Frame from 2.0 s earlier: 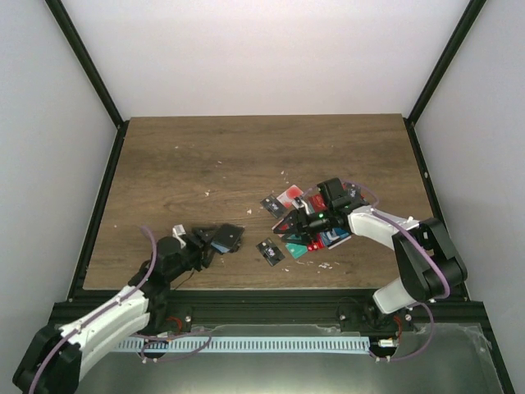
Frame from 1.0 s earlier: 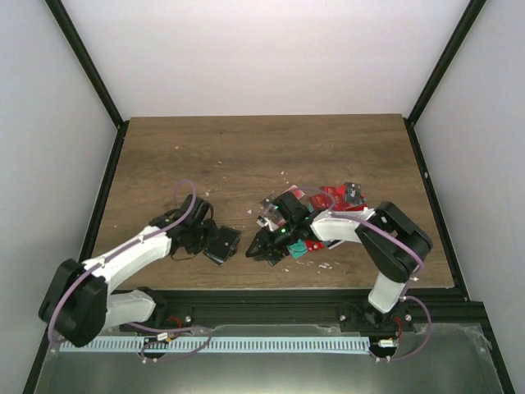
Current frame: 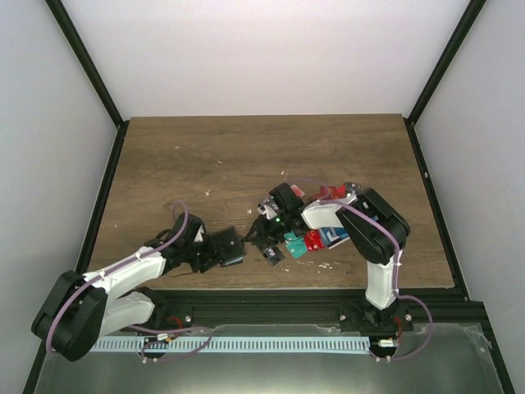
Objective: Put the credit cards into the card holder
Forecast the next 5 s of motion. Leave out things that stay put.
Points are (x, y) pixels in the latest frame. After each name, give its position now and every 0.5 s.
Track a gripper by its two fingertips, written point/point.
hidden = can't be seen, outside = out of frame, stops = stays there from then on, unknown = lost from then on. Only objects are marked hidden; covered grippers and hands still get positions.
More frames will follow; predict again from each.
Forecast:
robot's left gripper: (219, 261)/(230, 251) (211, 258)/(226, 248) (214, 246)/(228, 240) (228, 230)/(237, 228) (234, 235)/(240, 234) (239, 236)/(239, 236) (238, 234)/(239, 234) (238, 234)/(239, 234) (236, 235)/(237, 235) (231, 237)/(232, 237) (230, 239)/(231, 239)
robot's right gripper: (245, 240)/(252, 242) (242, 237)/(251, 239) (242, 235)/(253, 235) (258, 246)/(266, 247) (260, 245)/(268, 247) (262, 244)/(270, 246) (240, 249)/(245, 251) (235, 247)/(236, 248) (239, 252)/(239, 252) stops

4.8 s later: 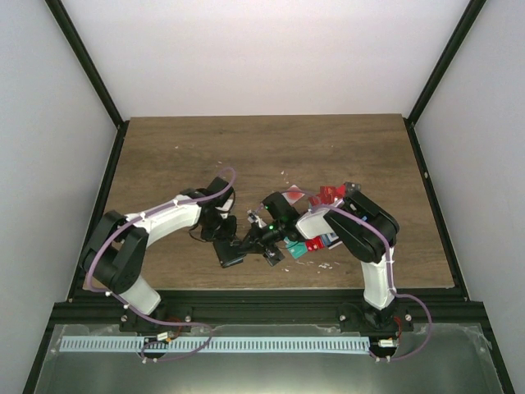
black card holder wallet: (229, 248) (229, 248) (228, 249) (228, 250) (228, 250) (230, 251) (234, 254) (239, 259) (237, 271) (235, 278) (236, 278)
robot's left gripper: (230, 239)/(231, 239) (230, 240)/(230, 240) (228, 242)/(228, 242) (228, 242)/(228, 242) (227, 243)/(227, 243) (227, 244)/(227, 244) (231, 250)/(231, 250) (229, 250)/(230, 251) (229, 265)/(235, 267) (228, 263)/(235, 265) (217, 290)/(222, 290)
robot's right gripper: (238, 251)/(239, 251) (238, 251)/(239, 251) (238, 250)/(238, 251) (238, 250)/(238, 251) (238, 251)/(238, 251) (238, 250)/(239, 250) (243, 250)/(244, 251) (266, 242)/(268, 244) (268, 231)/(270, 232) (268, 231)/(269, 232) (248, 255)/(250, 256)

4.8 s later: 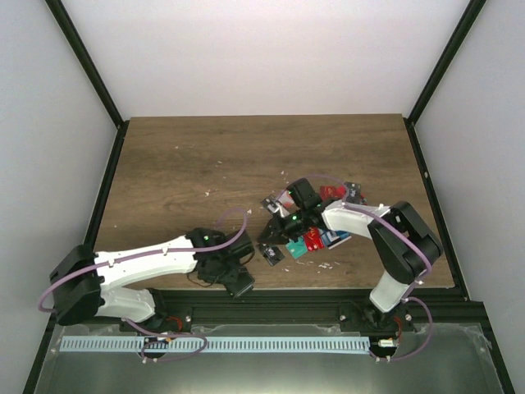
black card holder wallet: (236, 278) (236, 278) (236, 277) (236, 278) (235, 278) (235, 278) (235, 278) (235, 275) (235, 263) (236, 252) (236, 246)
robot's left gripper: (223, 277)/(228, 277) (219, 294)/(223, 294) (224, 293)/(227, 293) (226, 292)/(228, 292) (227, 292)/(229, 292) (229, 292)/(229, 292) (230, 294)/(230, 294) (231, 292)/(231, 292) (237, 287)/(238, 287) (237, 230)/(245, 230) (180, 177)/(211, 176)
robot's right gripper: (258, 241)/(259, 242) (240, 266)/(241, 266) (240, 271)/(242, 271) (237, 270)/(238, 270) (233, 269)/(235, 269) (232, 269)/(234, 269) (233, 271)/(234, 271) (234, 267)/(236, 267) (268, 221)/(275, 222) (297, 176)/(326, 179) (329, 168)/(364, 169)

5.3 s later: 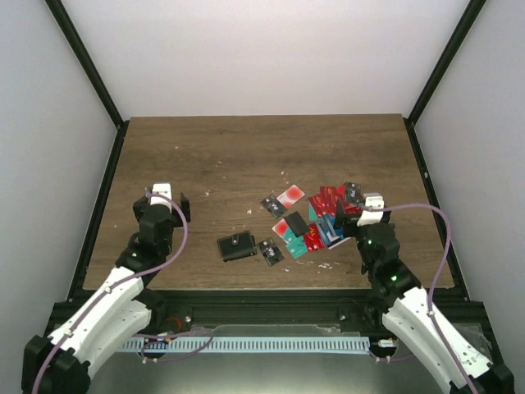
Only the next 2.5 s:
robot's left gripper: (148, 195)/(181, 194) (140, 204)/(171, 200) (142, 185)/(171, 181) stops
robot's right gripper: (338, 201)/(372, 199) (338, 199)/(371, 195) (338, 185)/(368, 180) stops

